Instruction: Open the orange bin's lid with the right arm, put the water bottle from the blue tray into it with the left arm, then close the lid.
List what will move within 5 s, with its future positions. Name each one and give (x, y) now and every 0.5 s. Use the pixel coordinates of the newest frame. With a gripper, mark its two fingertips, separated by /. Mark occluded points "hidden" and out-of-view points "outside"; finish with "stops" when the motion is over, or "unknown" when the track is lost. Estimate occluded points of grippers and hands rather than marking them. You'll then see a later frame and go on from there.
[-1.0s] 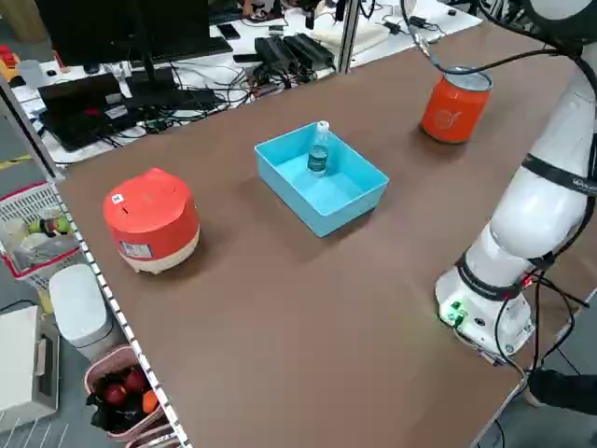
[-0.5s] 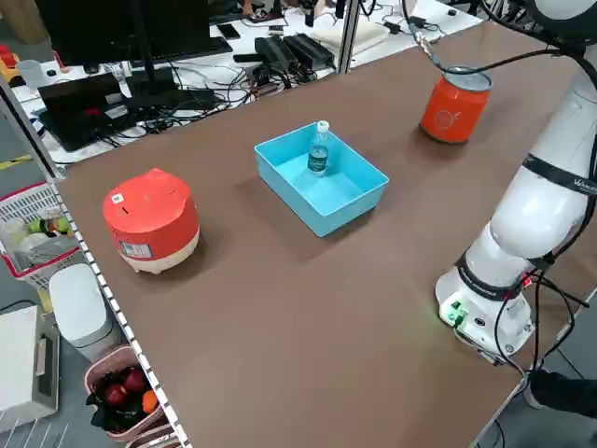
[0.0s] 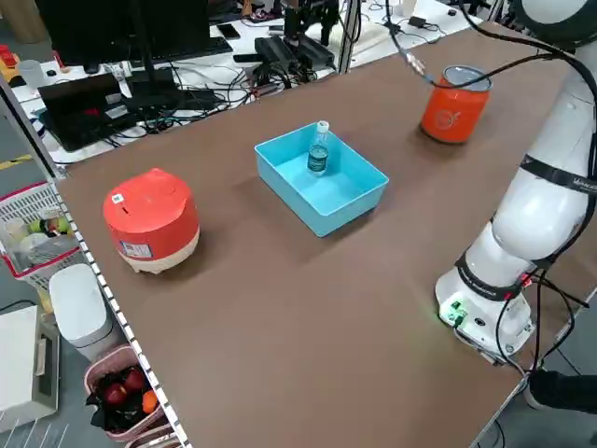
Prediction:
clear water bottle: (319, 150) (319, 150) (319, 150) (319, 150) (319, 148) (318, 137) (331, 110) (355, 71) (394, 55) (425, 53) (452, 53)
round grey bin lid: (466, 78) (466, 78) (466, 78) (466, 78) (466, 78) (466, 78) (467, 77) (469, 73) (474, 66) stops
left gripper: (295, 48)/(325, 44) (303, 81)/(328, 75) (311, 115)/(332, 106) (316, 132)/(332, 123) (317, 134)/(328, 126) (316, 118)/(327, 111) (331, 89)/(340, 82) (356, 51)/(364, 44) (395, 36)/(402, 29) (427, 35)/(432, 27) (455, 36)/(460, 28)
right gripper: outside outside (478, 47)/(481, 48) (468, 57)/(472, 58) (455, 71)/(459, 72) (454, 76)/(458, 76) (456, 72)/(460, 73) (462, 64)/(465, 65) (482, 32)/(486, 33) outside outside

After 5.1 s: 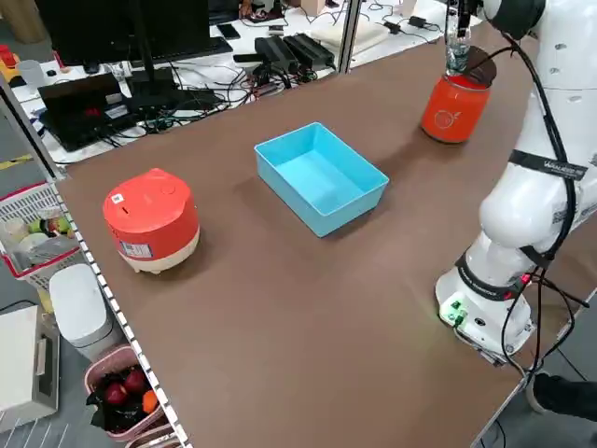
clear water bottle: (457, 53) (461, 68) (457, 84) (453, 100) (452, 103) (452, 103) hidden hidden hidden hidden hidden
round grey bin lid: (476, 64) (476, 64) (476, 64) (476, 64) (475, 65) (474, 67) (470, 74) (466, 78) stops
left gripper: (461, 36)/(465, 28) (463, 50)/(467, 42) (414, 42)/(422, 31) (364, 33)/(376, 20) (336, 26)/(354, 14) (319, 20)/(342, 11) (323, 22)/(346, 12) (324, 23)/(348, 14) (318, 21)/(345, 13) stops
right gripper: outside outside outside outside outside (481, 59)/(485, 60) (473, 72)/(476, 73) (466, 80)/(470, 81) (467, 71)/(471, 72) outside outside

